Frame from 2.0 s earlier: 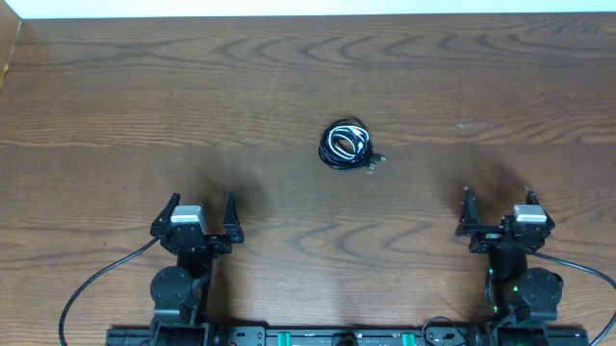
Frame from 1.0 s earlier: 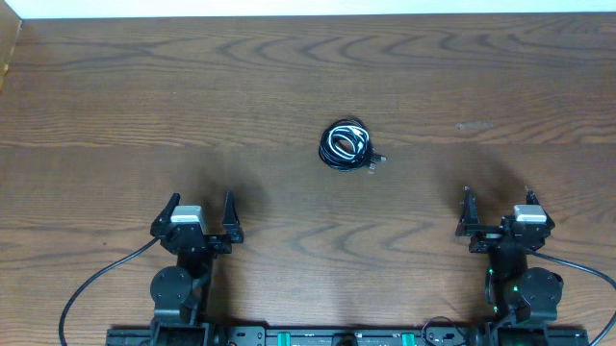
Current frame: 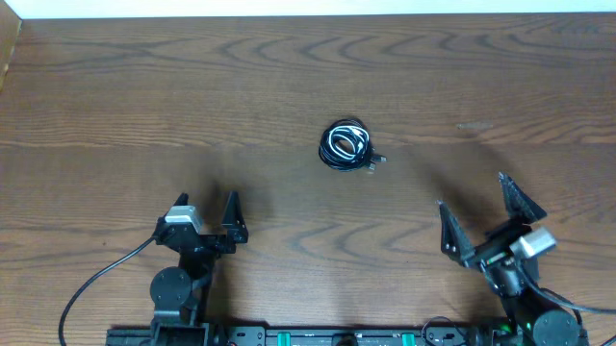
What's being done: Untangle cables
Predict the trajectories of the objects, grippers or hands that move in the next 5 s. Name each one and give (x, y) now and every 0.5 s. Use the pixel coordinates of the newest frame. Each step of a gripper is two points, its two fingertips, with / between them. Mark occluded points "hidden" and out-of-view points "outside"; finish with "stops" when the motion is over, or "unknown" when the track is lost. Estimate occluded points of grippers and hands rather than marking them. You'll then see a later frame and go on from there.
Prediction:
black cable: (346, 146) (346, 146) (346, 146) (346, 146) (346, 146) (343, 147) (339, 148) (340, 149) (353, 154) (358, 156) (359, 154)
left gripper: (185, 192)/(235, 190) (200, 195)/(241, 181) (253, 172)/(274, 166) (320, 137)/(320, 148) (338, 123)/(338, 132) (350, 121)/(350, 129) (361, 120)/(361, 126) (372, 116)/(372, 120) (381, 101)/(381, 105) stops
right gripper: (440, 201)/(500, 173) (440, 175)/(502, 146) (420, 166)/(457, 151) (395, 166)/(396, 170) (395, 162)/(396, 168) (395, 162)/(396, 168) (394, 162)/(395, 167) (391, 160)/(392, 166) (375, 152)/(376, 161) (367, 136)/(369, 147) (383, 146)/(385, 154)

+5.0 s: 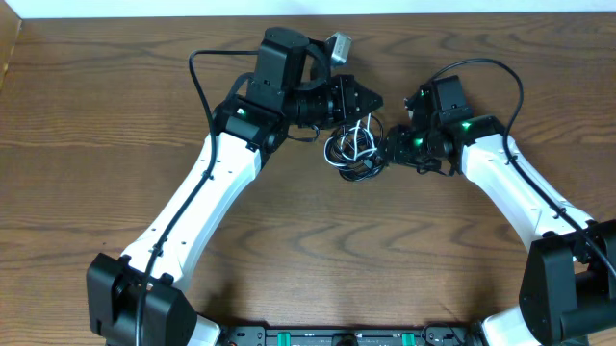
white cable: (351, 145) (338, 145) (347, 130) (364, 104) (335, 88) (331, 86) (331, 86) (331, 93) (328, 107) (324, 110) (329, 105)
black cable: (359, 154) (360, 152) (362, 152) (372, 147) (374, 154) (371, 154) (371, 156) (370, 155) (365, 152) stops
left gripper: (383, 99)/(383, 103) (343, 104)/(343, 108) (365, 73)/(365, 77) (380, 17)/(380, 23) (318, 1)/(321, 1) (316, 0)/(319, 0) (317, 0)/(320, 0) (319, 8)/(321, 10) (320, 23)/(320, 28) (321, 26)/(322, 31) (329, 18)/(329, 23)
right gripper: (383, 146)/(385, 154) (383, 147)/(385, 153) (407, 152)/(407, 159) (414, 157)/(415, 163) (416, 159)/(417, 166) (378, 129)/(380, 137) (315, 116)/(319, 121) (336, 89)/(340, 95) (366, 64)/(369, 71) (370, 74)/(373, 81) (344, 84)/(347, 90)

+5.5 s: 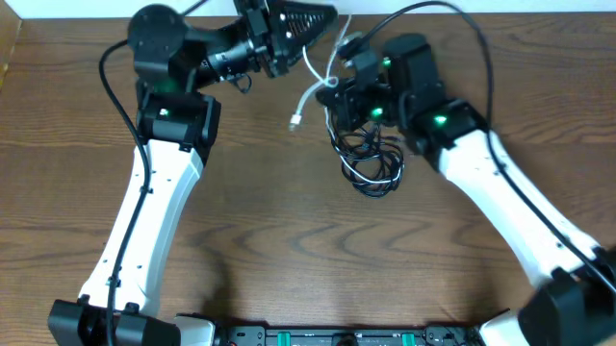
white cable: (333, 100) (311, 120) (320, 95) (328, 88) (324, 94) (299, 136) (300, 151) (304, 157) (308, 156) stops
left gripper: (336, 10)/(337, 14) (300, 36)/(300, 41) (311, 4)/(312, 8) (327, 0)/(329, 4) (320, 9)/(322, 14) (291, 49)/(293, 55) (294, 103)/(293, 113) (313, 134)/(307, 159) (329, 136)/(319, 169) (325, 131)/(313, 164) (321, 130)/(310, 161)
right gripper: (317, 93)/(321, 100) (356, 101)/(359, 108) (330, 105)/(334, 111) (305, 111)/(308, 117) (314, 102)/(318, 109) (348, 96)/(351, 103) (337, 102)/(340, 108) (347, 106)/(349, 112) (356, 107)/(358, 113) stops

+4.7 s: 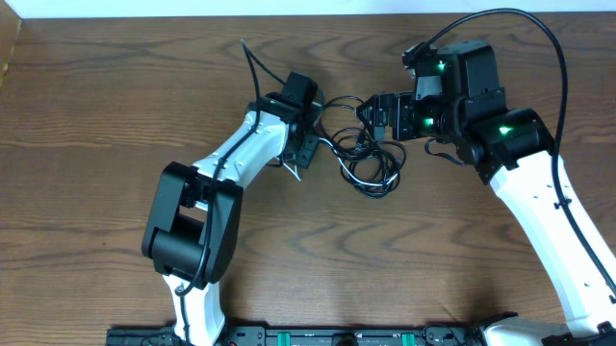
white cable: (310, 155) (310, 155) (310, 155) (310, 152) (309, 148) (321, 136) (325, 126) (283, 116) (217, 104) (151, 91) (132, 98)
black cable: (362, 151) (362, 151) (362, 151) (355, 156) (346, 163) (328, 172) (319, 176) stops
left gripper: (321, 128)/(308, 163) (321, 132)/(311, 159) (321, 136)/(313, 155) (321, 125)/(315, 138) (321, 111)/(317, 119) (324, 82)/(323, 88) (292, 42)/(296, 66) (238, 28)/(244, 58) (186, 32)/(192, 51) (135, 37)/(141, 44) (105, 64)/(111, 75)
right gripper: (356, 108)/(358, 114) (357, 109)/(358, 115) (357, 109)/(359, 116) (356, 111)/(358, 118) (356, 114)/(357, 119) (353, 116)/(355, 122) (351, 118)/(353, 124) (354, 120)/(356, 126) (358, 121)/(360, 127) stops

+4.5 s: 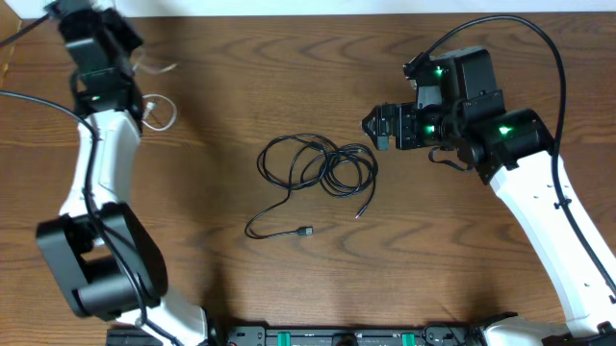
white cable: (151, 91) (132, 98) (113, 104) (98, 96) (83, 89) (85, 89) (79, 100) (77, 103) (75, 105) (79, 111) (84, 118)
left gripper: (135, 37)/(141, 44) (105, 64)/(111, 75) (75, 91)/(81, 106) (99, 95)/(107, 112) (124, 100)/(133, 119) (82, 103)/(89, 116) (63, 93)/(66, 99) (54, 87)/(66, 102) (46, 81)/(66, 105) (47, 88)/(66, 109) (51, 98)/(65, 113)
right gripper: (362, 122)/(364, 128) (362, 123)/(364, 128) (363, 123)/(365, 129) (363, 127)/(365, 133) (364, 130)/(366, 137) (364, 131)/(366, 137) (364, 131)/(366, 137) (364, 131)/(366, 137) (364, 131)/(366, 137) (365, 134)/(367, 140) (366, 137)/(368, 144)

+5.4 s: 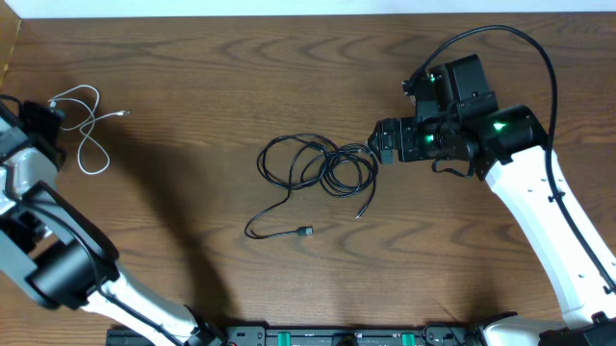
white cable: (88, 124) (88, 124) (99, 122) (103, 120) (104, 118) (106, 115) (106, 115) (106, 115) (107, 117) (104, 115) (91, 117)
left gripper: (54, 106)/(64, 116) (80, 122)/(91, 132) (116, 121)/(127, 134) (138, 97)/(154, 116) (156, 68)/(171, 90) (145, 37)/(163, 60) (100, 8)/(127, 37) (107, 61)/(125, 84) (104, 83)/(117, 97) (76, 110)/(84, 121) (58, 98)/(64, 107)

